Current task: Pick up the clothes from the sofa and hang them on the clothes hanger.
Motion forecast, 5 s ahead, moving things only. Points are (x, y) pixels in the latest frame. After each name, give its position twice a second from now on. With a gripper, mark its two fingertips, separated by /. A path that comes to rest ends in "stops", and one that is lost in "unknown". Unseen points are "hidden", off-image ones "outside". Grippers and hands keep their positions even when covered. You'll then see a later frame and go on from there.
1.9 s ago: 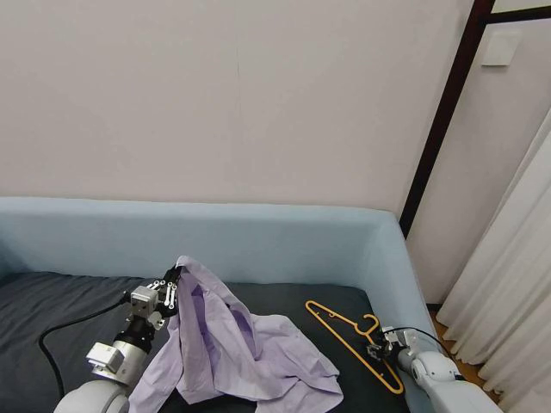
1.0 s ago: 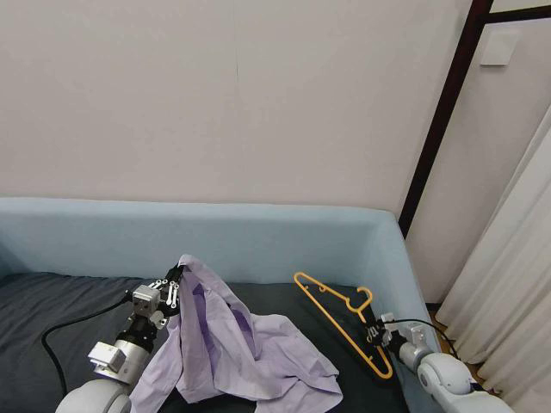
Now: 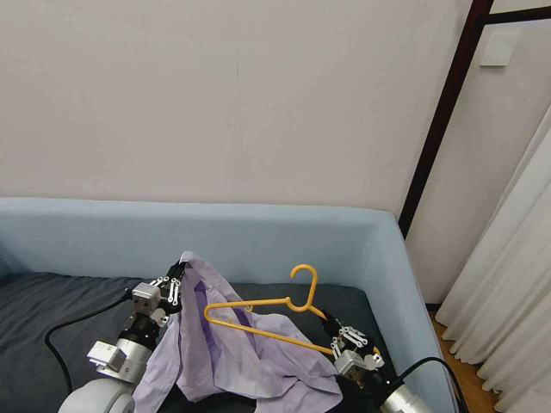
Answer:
lavender shirt: (235, 347) (235, 346) (234, 345) (235, 342) (242, 332) (242, 327) (242, 324) (240, 330) (235, 330) stops
orange clothes hanger: (293, 318) (279, 309) (265, 300) (256, 289) (265, 274) (270, 265) (274, 259) (269, 267) (258, 266) (256, 262) (264, 259)
robot's left gripper: (183, 260)/(183, 260) (189, 260)/(189, 260) (205, 274)/(205, 274) (245, 300)/(245, 300) (269, 315)/(270, 316) (256, 311)/(258, 312) (194, 276)/(215, 294) (196, 245)/(213, 280) (198, 229)/(207, 262) (217, 238)/(219, 265) (227, 254)/(226, 262)
robot's right gripper: (324, 315)/(323, 316) (316, 318)/(315, 319) (297, 309)/(296, 310) (287, 283)/(286, 284) (300, 268)/(298, 270) (309, 253)/(307, 254) (307, 256)/(305, 257) (301, 261)/(300, 262) (281, 258)/(280, 259) (284, 258)/(283, 259) (289, 253)/(288, 254)

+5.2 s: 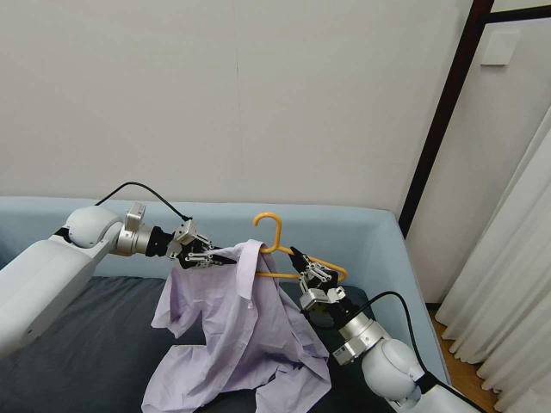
orange clothes hanger: (269, 258) (269, 257) (259, 252) (250, 251) (244, 254) (242, 252) (246, 251) (245, 252) (244, 253) (241, 256) (244, 261)
robot's left gripper: (232, 257)/(232, 260) (235, 263)/(235, 265) (227, 253)/(226, 255) (211, 255)/(211, 257) (209, 259)/(209, 261) (209, 257)/(208, 259) (213, 258)/(213, 260) (213, 258)/(212, 260) (212, 259)/(212, 261) (208, 262)/(208, 264) (209, 266)/(209, 269)
robot's right gripper: (292, 252)/(291, 253) (299, 247)/(292, 254) (287, 277)/(264, 300) (322, 300)/(294, 310) (316, 314)/(288, 329) (315, 333)/(293, 355) (326, 323)/(312, 345) (310, 322)/(295, 341) (313, 317)/(307, 323) (311, 314)/(311, 314) (352, 247)/(352, 247)

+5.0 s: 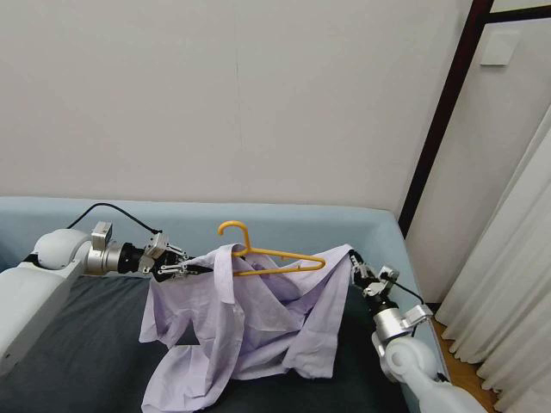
lavender shirt: (239, 318) (244, 303) (246, 294) (251, 287) (256, 279) (255, 239) (262, 260) (281, 301) (292, 311) (296, 311) (300, 311)
orange clothes hanger: (244, 261) (239, 264) (238, 249) (245, 223) (253, 196) (249, 172) (259, 209) (281, 256) (293, 267) (296, 268) (299, 269)
robot's left gripper: (209, 266)/(209, 269) (208, 269)/(207, 271) (208, 267)/(208, 269) (225, 251)/(225, 253) (220, 218)/(221, 220) (207, 166)/(208, 168) (218, 217)/(218, 219) (241, 265)/(241, 267) (254, 264)/(254, 266) (261, 267)/(260, 269) (263, 265)/(262, 271)
robot's right gripper: (352, 247)/(352, 247) (365, 209)/(365, 209) (362, 204)/(362, 204) (320, 271)/(320, 271) (318, 309)/(312, 317) (344, 269)/(326, 292) (369, 212)/(351, 234) (360, 263)/(351, 298) (367, 267)/(357, 295) (355, 280)/(352, 290) (354, 291)/(353, 294)

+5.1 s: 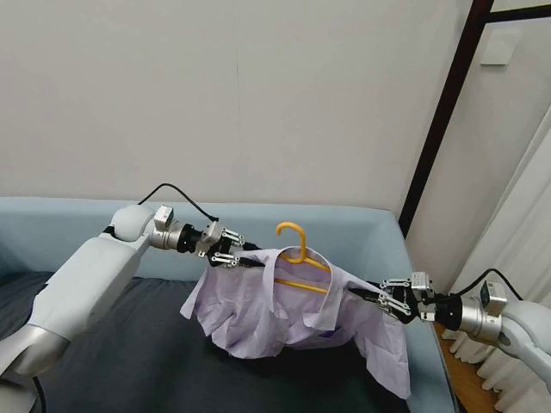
lavender shirt: (300, 311) (307, 265) (337, 245) (369, 219) (413, 208) (461, 203) (479, 209) (474, 189) (465, 170) (465, 163) (469, 157)
orange clothes hanger: (300, 269) (306, 206) (327, 161) (363, 114) (424, 98) (509, 91) (542, 92) (530, 74) (510, 61) (505, 60) (511, 50)
robot's left gripper: (263, 262)/(260, 272) (245, 184)/(248, 213) (205, 209)/(225, 228) (205, 264)/(228, 284) (207, 267)/(230, 286) (208, 270)/(231, 289) (207, 272)/(231, 291) (202, 274)/(226, 293) (197, 273)/(221, 290) stops
robot's right gripper: (354, 290)/(353, 293) (363, 237)/(362, 239) (384, 184)/(382, 186) (415, 136)/(412, 137) (480, 113)/(476, 114) outside outside (543, 122)/(538, 122) (512, 101)/(508, 102) (509, 98)/(505, 98) (513, 83)/(509, 84)

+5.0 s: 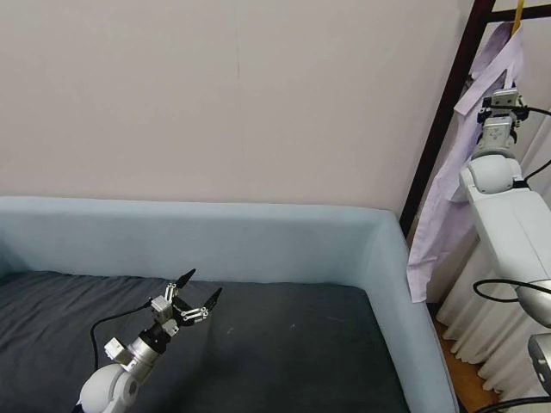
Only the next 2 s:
lavender shirt: (469, 157) (464, 161) (459, 164) (449, 162) (445, 156)
orange clothes hanger: (511, 50) (503, 53) (495, 57) (486, 61) (480, 63)
robot's left gripper: (195, 272)/(219, 289) (194, 270)/(218, 286) (192, 271)/(216, 288) (191, 271)/(215, 288) (165, 251)/(196, 252)
robot's right gripper: (513, 83)/(509, 84) (500, 97)/(496, 97) (499, 90)/(495, 91) (480, 68)/(449, 71) (449, 128)/(409, 132)

